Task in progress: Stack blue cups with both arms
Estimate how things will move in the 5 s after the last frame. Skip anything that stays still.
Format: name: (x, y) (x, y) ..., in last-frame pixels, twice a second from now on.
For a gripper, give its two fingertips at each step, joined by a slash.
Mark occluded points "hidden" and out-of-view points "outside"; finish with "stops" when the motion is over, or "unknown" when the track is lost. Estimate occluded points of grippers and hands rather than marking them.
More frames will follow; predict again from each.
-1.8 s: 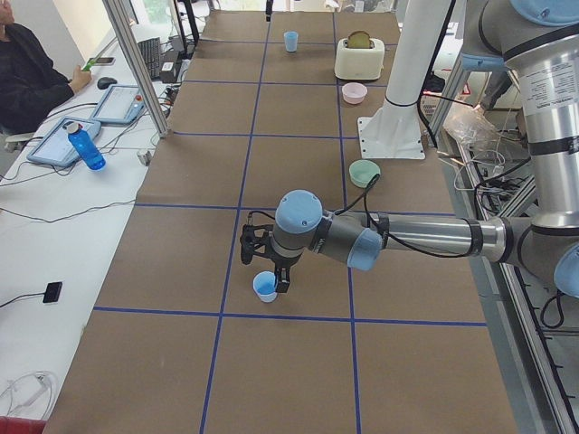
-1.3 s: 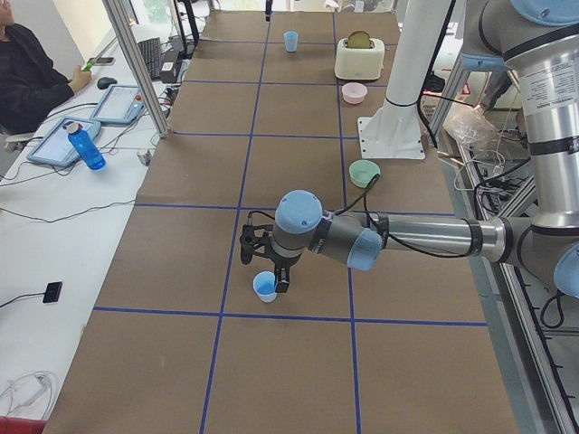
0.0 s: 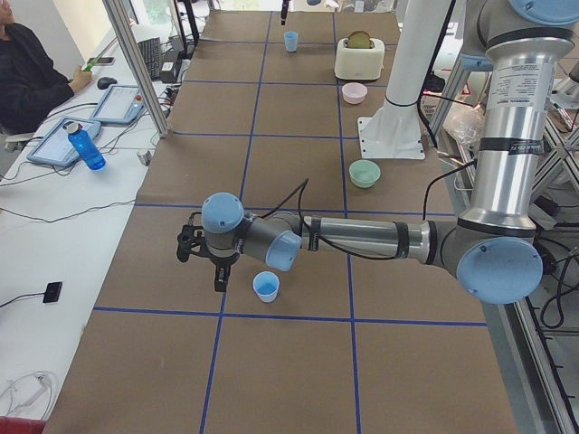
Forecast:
robot's left gripper: (223, 285)/(228, 255) (218, 290)/(225, 261) (226, 302)/(233, 272) (241, 305)/(247, 276) (246, 307)/(252, 279) (250, 312)/(256, 283) (252, 315)/(259, 287) (255, 314)/(261, 286) (258, 313)/(264, 286) (259, 308)/(263, 292) (259, 296)/(259, 295)

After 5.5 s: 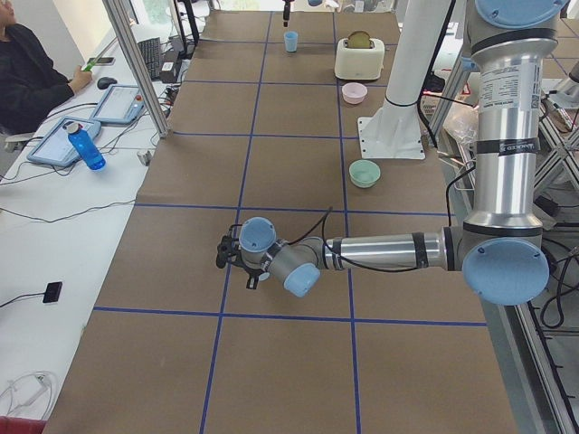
light blue cup: (259, 267) (254, 232) (251, 200) (252, 174) (253, 148) (254, 142) (256, 140) (259, 137) (269, 129) (280, 127) (289, 126)
light blue cup: (290, 42) (290, 42) (290, 42) (290, 42) (290, 42) (290, 42) (287, 42) (281, 42) (269, 41) (254, 42) (241, 43)
robot's left gripper: (254, 270)/(255, 269) (249, 224)/(250, 224) (248, 195)/(248, 194) (254, 167)/(254, 166) (258, 155)/(258, 154) (259, 154)/(259, 153) (259, 154)/(259, 153) (262, 149)/(262, 148) (273, 135)/(273, 134) (284, 131)/(284, 130) (290, 132)/(290, 131)
robot's right gripper: (285, 28)/(287, 21) (287, 31)/(289, 25) (289, 34)/(290, 27) (290, 35)/(291, 28) (291, 36)/(292, 30) (291, 37)/(292, 31) (290, 37)/(290, 36) (283, 37)/(283, 37) (267, 36)/(267, 36) (249, 37)/(249, 37) (243, 38)/(243, 38)

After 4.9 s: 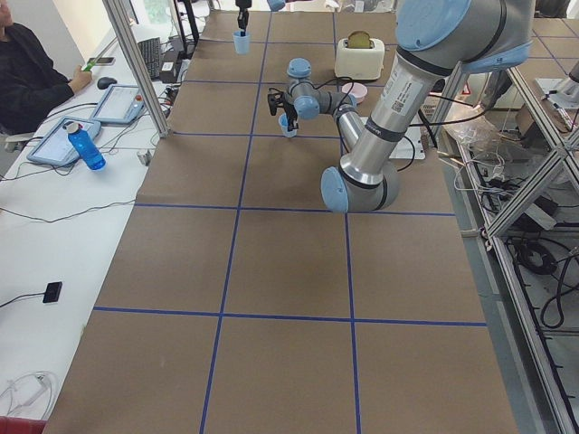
light blue cup: (242, 42) (241, 44) (241, 46) (243, 50) (250, 64) (257, 78) (267, 88) (278, 98) (288, 107) (290, 108) (293, 110)
robot's left gripper: (289, 131)/(289, 131) (292, 133)/(292, 132) (293, 134)/(293, 133) (294, 135)/(293, 127) (279, 129)/(278, 110) (241, 156)/(244, 133) (217, 199)/(225, 174) (213, 211)/(221, 186) stops
robot's right gripper: (243, 38)/(243, 38) (242, 39)/(242, 39) (242, 41)/(242, 41) (243, 43)/(243, 43) (242, 50)/(242, 49) (255, 71)/(256, 71) (274, 86)/(274, 85) (286, 98)/(286, 97) (290, 101)/(290, 101) (293, 103)/(293, 102) (294, 104)/(294, 104)

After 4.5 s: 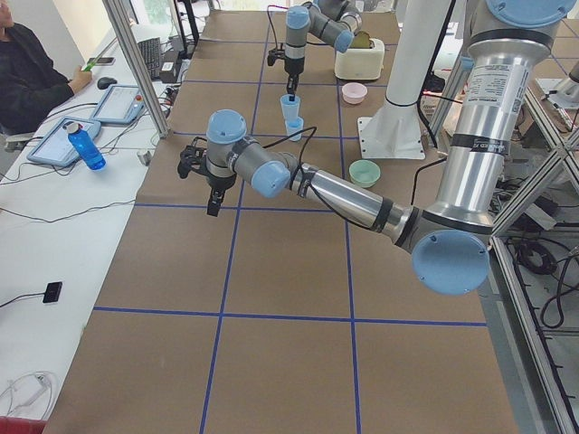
light blue cup: (290, 108) (293, 110) (295, 112) (295, 113) (295, 115) (294, 120) (294, 125) stops
robot's left gripper: (214, 213)/(222, 188) (214, 213)/(222, 188) (214, 213)/(222, 188) (214, 213)/(222, 188) (214, 214)/(222, 189) (214, 214)/(222, 189) (213, 215)/(221, 190) (214, 217)/(222, 191) (216, 234)/(226, 208) (215, 261)/(227, 234) (221, 278)/(232, 248)
robot's right gripper: (293, 103)/(293, 102) (294, 104)/(294, 104) (296, 106)/(296, 106) (297, 107)/(297, 106) (295, 106)/(295, 106) (296, 106)/(296, 106) (294, 108)/(296, 104) (285, 98)/(288, 88) (256, 54)/(260, 45) (258, 19)/(259, 11) (269, 8)/(268, 0)

